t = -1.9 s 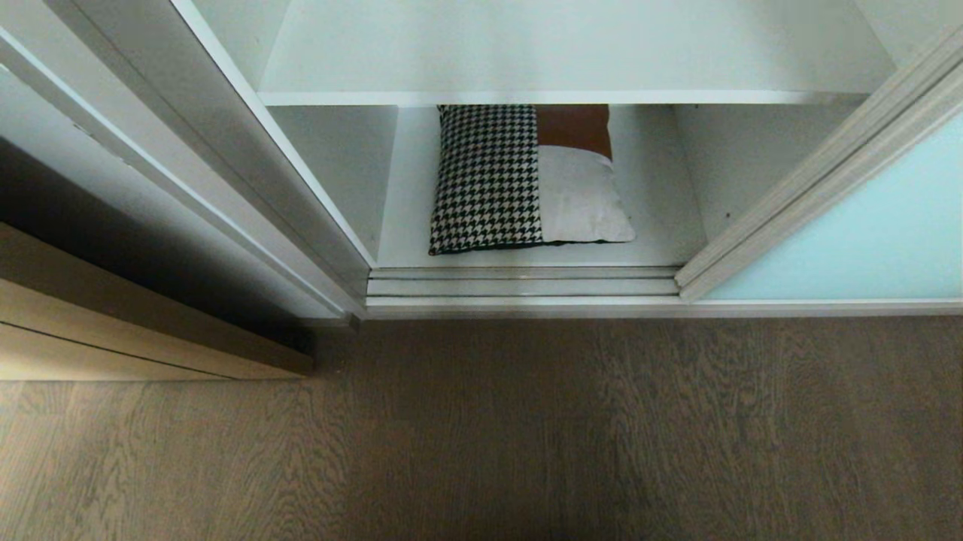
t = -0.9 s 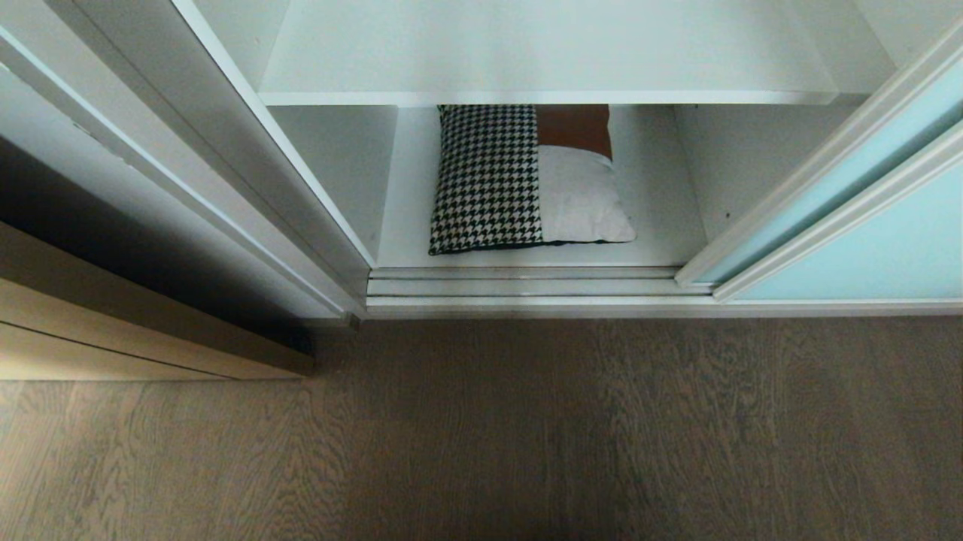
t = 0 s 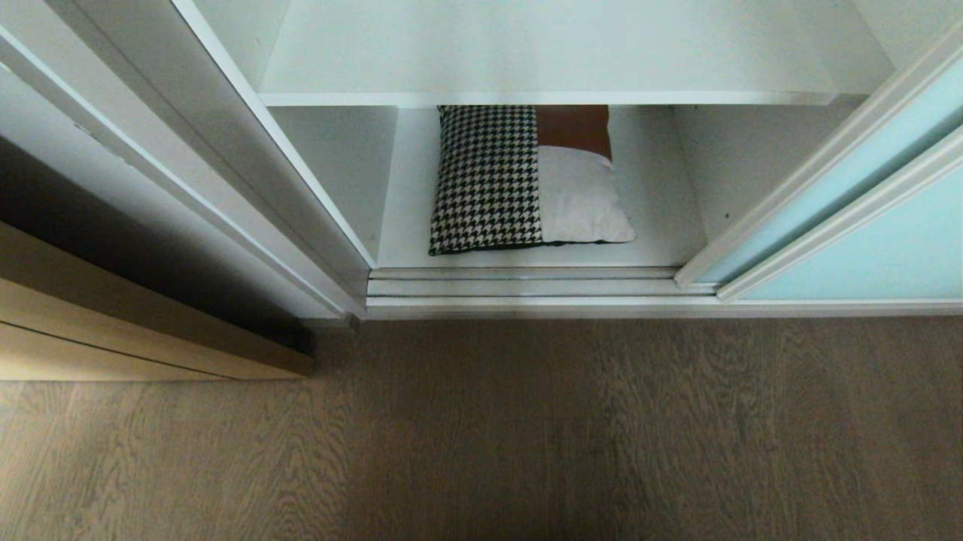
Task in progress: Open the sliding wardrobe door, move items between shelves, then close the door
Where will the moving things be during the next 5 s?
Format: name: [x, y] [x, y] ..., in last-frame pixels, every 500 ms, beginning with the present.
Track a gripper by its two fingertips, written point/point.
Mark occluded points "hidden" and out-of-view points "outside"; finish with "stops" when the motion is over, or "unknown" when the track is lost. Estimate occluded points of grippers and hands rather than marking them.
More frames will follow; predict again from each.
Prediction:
houndstooth patchwork pillow: [528, 171] [528, 171] [528, 171] [528, 171] [528, 171] [528, 171] [528, 171] [529, 189] [531, 213] stops
light blue sliding wardrobe door: [883, 242] [883, 242] [883, 242] [883, 242] [883, 242] [883, 242] [883, 242] [885, 270] [888, 306] stops

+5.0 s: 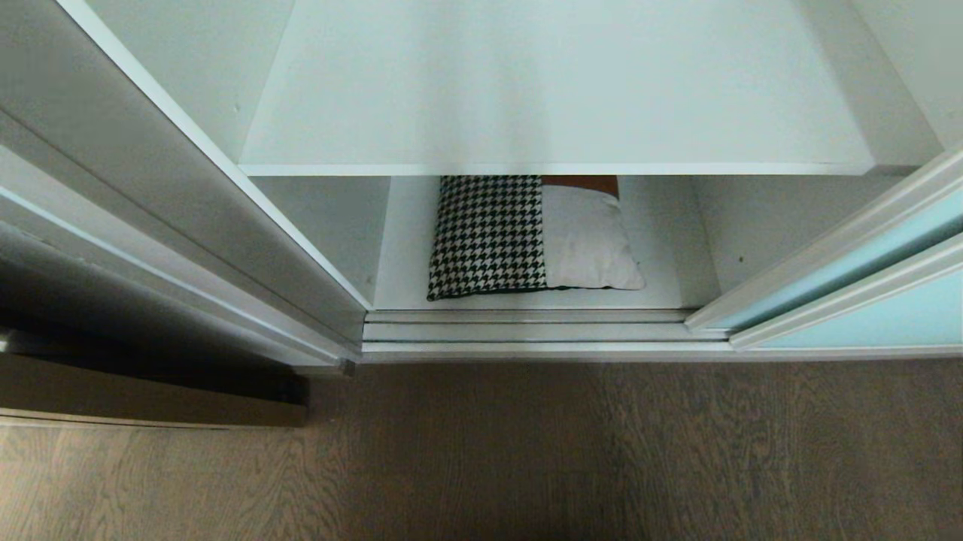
robot's left gripper: outside [181, 499]/[182, 499] [310, 446]/[311, 445] [356, 428]/[356, 428] [378, 384]/[379, 384] [399, 365]/[402, 365] [400, 335]/[430, 330] [413, 319]/[451, 314] [419, 306]/[460, 305] [422, 287]/[465, 290] [428, 292]/[469, 295]

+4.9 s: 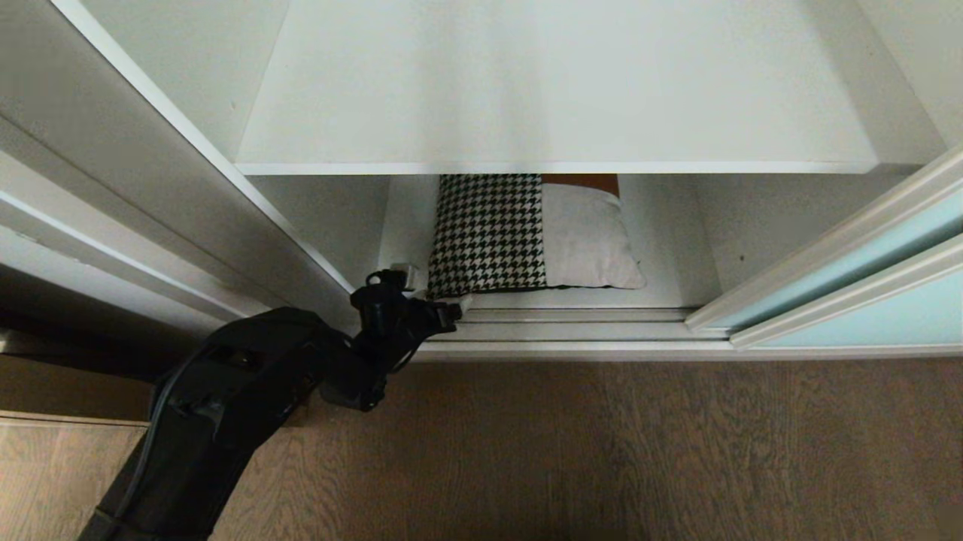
houndstooth patchwork pillow: [531, 216] [533, 216] [535, 215] [536, 218] [525, 234] [515, 247] [509, 252] stops
robot's left gripper: [426, 291]/[468, 294] [432, 291]/[473, 295] [442, 282]/[467, 284] [454, 293]/[454, 293] [446, 317]/[447, 317] [437, 336]/[438, 336] [429, 340]/[430, 340] [425, 342]/[426, 342] [422, 345]/[423, 344] [423, 342]/[424, 342] [435, 347]/[436, 347]
robot's right gripper: outside outside outside outside outside outside outside outside outside [810, 476]/[811, 476] [722, 463]/[723, 463]

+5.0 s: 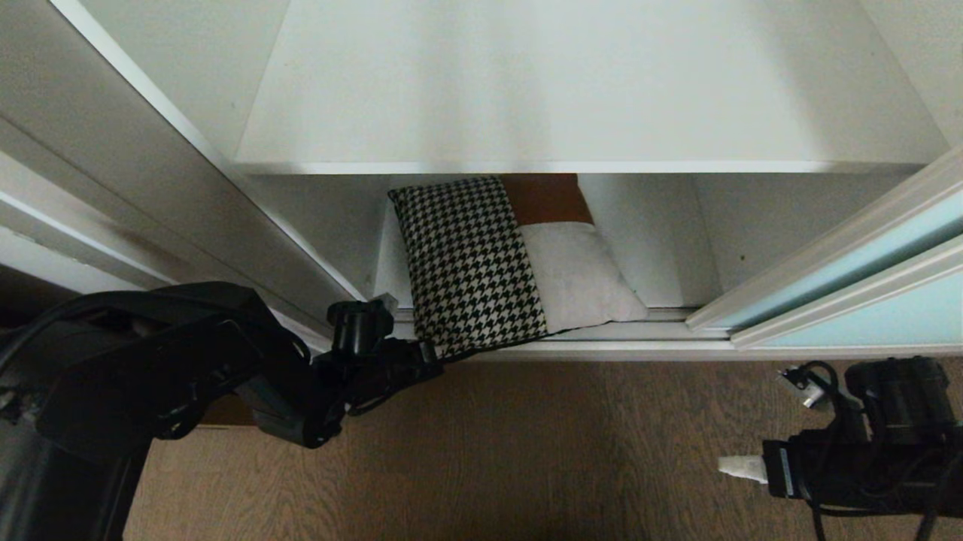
houndstooth patchwork pillow: [509, 255] [511, 253] [514, 251] [514, 252] [513, 254] [512, 255] [512, 257] [512, 257] [517, 263] [529, 275] [549, 307]
robot's right gripper: [722, 463]/[723, 463] [677, 423]/[678, 423] [662, 363]/[669, 366] [650, 331]/[670, 340] [624, 317]/[647, 328] [613, 302]/[636, 312] [612, 290]/[636, 300] [618, 293]/[630, 299] [626, 306]/[627, 307] [633, 314]/[635, 315] [651, 326]/[653, 327]

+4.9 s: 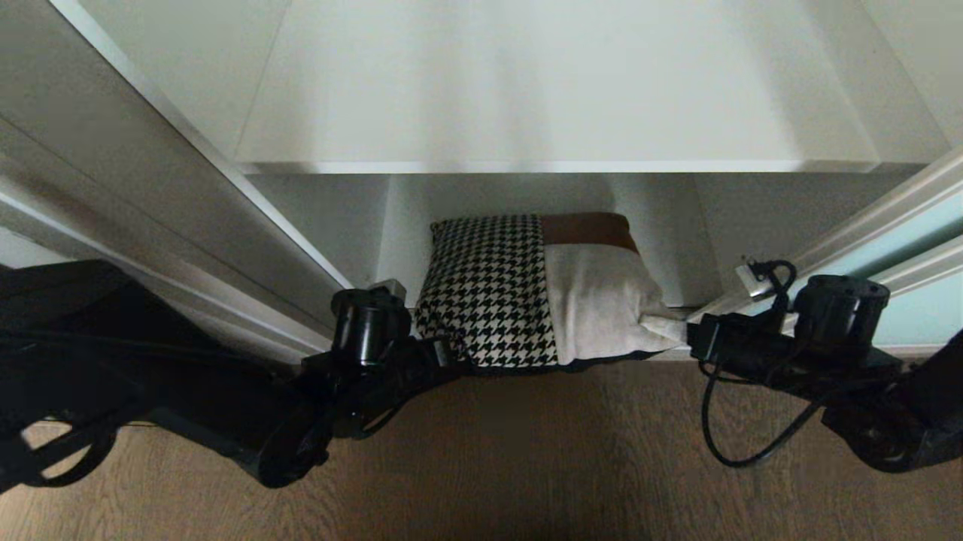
houndstooth patchwork pillow: [542, 296] [569, 338] [602, 374] [630, 404] [640, 414] [640, 419] [641, 421] [640, 421] stops
light blue sliding wardrobe door: [888, 310] [888, 310] [888, 310] [888, 310] [887, 302] [883, 256] [880, 210] [877, 197] [875, 199] [873, 201] [867, 204]
robot's left gripper: [443, 344]/[444, 343] [436, 341]/[437, 340] [414, 316]/[415, 316] [411, 319]/[413, 319] [430, 309]/[432, 309] [410, 318]/[412, 318] [411, 315]/[413, 314] [411, 313]/[412, 313] [407, 304]/[408, 304] [404, 306]/[406, 306] [398, 300]/[399, 300]
robot's right gripper: [643, 319]/[645, 320] [679, 352]/[681, 352] [750, 375]/[751, 376] [805, 405]/[805, 405] [821, 430]/[819, 430] [836, 428]/[834, 429] [840, 429]/[839, 430] stops

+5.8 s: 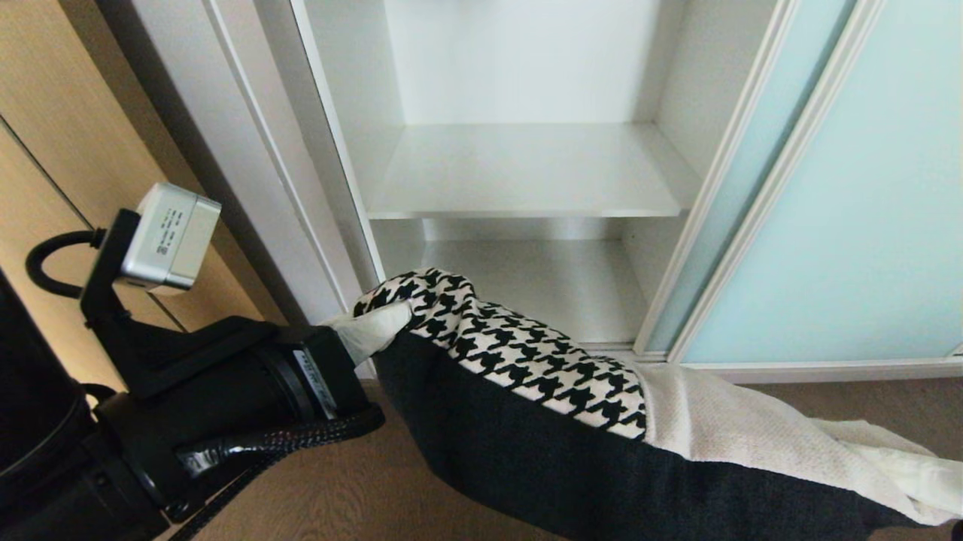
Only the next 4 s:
houndstooth patchwork pillow: [636, 437] [635, 447] [634, 454] [632, 461] [633, 468] [634, 473] [635, 479] [642, 466] [649, 453]
light blue sliding wardrobe door: [855, 209] [849, 213] [843, 221] [838, 224] [844, 229] [853, 236] [862, 243] [876, 249] [889, 255]
robot's left gripper: [398, 301]/[399, 301] [394, 300]/[395, 300] [393, 300]/[395, 300] [394, 301]/[396, 301] [393, 306]/[395, 306] [393, 314]/[394, 314] [395, 322]/[396, 323] [398, 327]/[399, 327] [400, 306]/[401, 306]
robot's right gripper: [839, 434]/[837, 435] [838, 433]/[836, 434] [839, 432]/[836, 433] [840, 433]/[838, 434] [839, 433]/[837, 434] [837, 434]/[835, 435] [835, 435]/[833, 436] [833, 434]/[831, 435] [864, 354]/[860, 356]

